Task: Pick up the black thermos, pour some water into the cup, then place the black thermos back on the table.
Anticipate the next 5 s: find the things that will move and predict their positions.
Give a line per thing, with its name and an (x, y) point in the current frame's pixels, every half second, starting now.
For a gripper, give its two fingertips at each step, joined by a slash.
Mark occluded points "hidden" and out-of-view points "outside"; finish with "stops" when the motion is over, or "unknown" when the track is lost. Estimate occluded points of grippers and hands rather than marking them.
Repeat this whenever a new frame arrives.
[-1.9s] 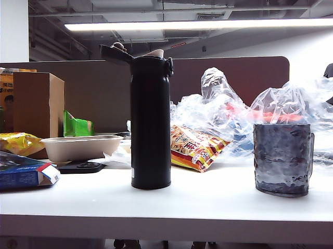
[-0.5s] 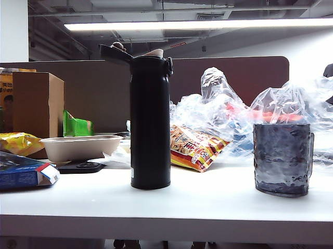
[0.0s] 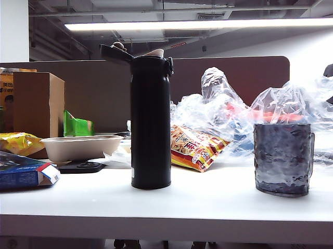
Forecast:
black thermos: (149, 119) (149, 119) (149, 119) (149, 119) (149, 119) (149, 119) (149, 119) (150, 119) (151, 119) (170, 103) (205, 79)
robot's left gripper: outside (61, 44)/(93, 21) (97, 86)/(135, 73) (110, 103)/(148, 94) (117, 122)/(156, 117) (122, 125)/(161, 121) (136, 116)/(174, 111) (139, 127)/(177, 123) (144, 122)/(171, 118) (165, 104)/(191, 104) (199, 76)/(215, 93)
robot's right gripper: outside outside outside/(270, 17) (236, 3)/(269, 23) (233, 8)/(267, 27) (233, 8)/(266, 26) (233, 8)/(266, 26) (236, 20)/(269, 37) (235, 17)/(268, 34) (254, 24)/(289, 37) (293, 47)/(327, 54)

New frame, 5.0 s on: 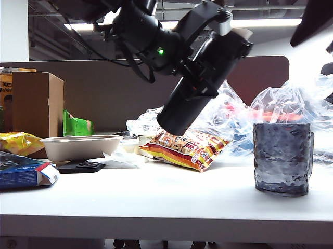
black thermos: (205, 79) (217, 88) (228, 86) (232, 85) (231, 86) (235, 78) (239, 71) (239, 70) (239, 70) (238, 71) (232, 79)
robot's left gripper: (199, 76)/(215, 93) (212, 85)/(221, 109) (223, 85)/(233, 110) (226, 80)/(236, 104) (226, 79)/(225, 107) (232, 67)/(225, 97) (236, 57)/(228, 87) (237, 53)/(229, 83) (237, 53)/(229, 83) (237, 53)/(229, 83) (227, 70)/(237, 92)
robot's right gripper: (293, 47)/(327, 54) (313, 97)/outside (306, 92)/outside (306, 90)/outside (306, 89)/outside (306, 89)/outside (308, 91)/outside (312, 94)/outside stops

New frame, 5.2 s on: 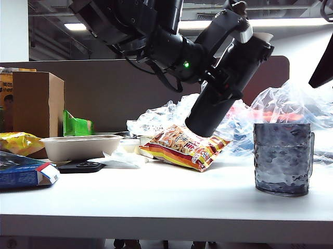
black thermos: (230, 81) (229, 74) (178, 51) (145, 79) (136, 105) (139, 119) (142, 119) stops
robot's left gripper: (224, 79)/(241, 94) (234, 81)/(257, 86) (177, 53)/(201, 45) (125, 94)/(150, 92) (134, 118)/(157, 115) (134, 121)/(158, 119) (135, 125)/(164, 116) (109, 95)/(123, 88) (54, 16)/(54, 15) outside/(0, 29) (7, 109)/(8, 108)
robot's right gripper: (312, 84)/outside (311, 58)/outside (301, 40)/(330, 59) (243, 60)/(268, 80) (234, 59)/(262, 77) (237, 63)/(265, 81) (238, 65)/(266, 82) (263, 71)/(276, 80) (323, 23)/(324, 24) outside (330, 108)/(331, 108)

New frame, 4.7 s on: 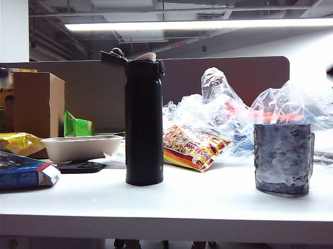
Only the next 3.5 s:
robot's left gripper: (3, 74)/(3, 74) (10, 104)/(10, 104) (8, 106)/(9, 106) (1, 107)/(1, 107) outside outside outside unknown
robot's right gripper: (331, 75)/(331, 75) (329, 126)/(330, 126) (327, 128)/(331, 129) outside outside outside outside unknown

